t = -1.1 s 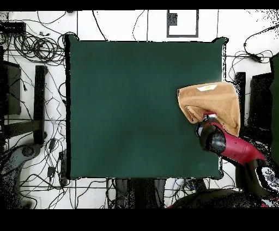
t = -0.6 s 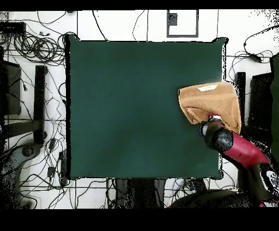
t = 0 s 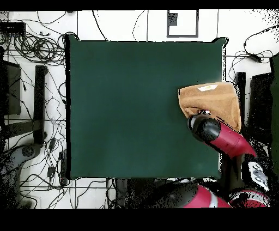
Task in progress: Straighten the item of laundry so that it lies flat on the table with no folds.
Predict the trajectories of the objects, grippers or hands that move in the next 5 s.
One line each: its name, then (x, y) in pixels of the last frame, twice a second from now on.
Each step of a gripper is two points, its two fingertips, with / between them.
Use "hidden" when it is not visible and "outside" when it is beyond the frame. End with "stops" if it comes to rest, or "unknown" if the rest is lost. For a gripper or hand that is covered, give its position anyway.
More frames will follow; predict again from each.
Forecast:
robot gripper: (199, 113)/(208, 114) (190, 107)/(199, 108) (199, 110)/(207, 112) (213, 117)/(220, 119) (211, 118)/(219, 120) (216, 119)/(223, 121) (224, 120)/(232, 123) (236, 123)/(245, 126) (249, 130)/(257, 134) (250, 133)/(259, 138) (246, 132)/(254, 136)

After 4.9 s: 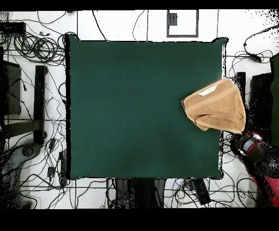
tan towel with white label: (216, 107) (216, 107) (216, 107) (216, 107) (216, 107) (216, 107) (216, 107) (217, 108) (223, 108) (230, 109) hidden
robot gripper: (248, 133)/(256, 138) (239, 127)/(248, 131) (235, 124)/(244, 128) (233, 123)/(241, 126) (219, 112)/(227, 116) (207, 105)/(215, 108) (212, 109)/(220, 112) (221, 114)/(229, 117) (225, 117)/(233, 121) (246, 131)/(254, 135) (267, 144)/(274, 149)

